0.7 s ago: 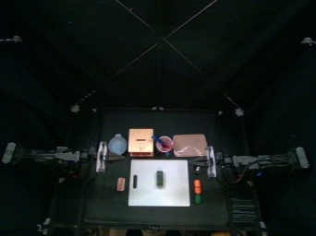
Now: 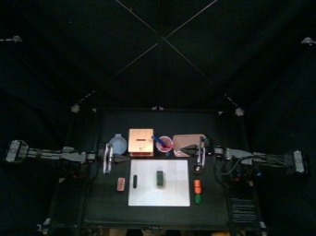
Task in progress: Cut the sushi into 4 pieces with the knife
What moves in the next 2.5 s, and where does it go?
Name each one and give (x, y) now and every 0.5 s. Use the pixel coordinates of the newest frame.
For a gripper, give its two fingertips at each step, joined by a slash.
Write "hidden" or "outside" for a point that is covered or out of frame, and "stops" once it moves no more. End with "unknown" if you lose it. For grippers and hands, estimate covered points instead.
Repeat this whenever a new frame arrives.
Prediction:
robot's right gripper: (186, 152)/(186, 152) (176, 145)/(176, 145) (171, 146)/(172, 139) (171, 151)/(171, 140) (169, 152)/(168, 141) (170, 148)/(170, 140)

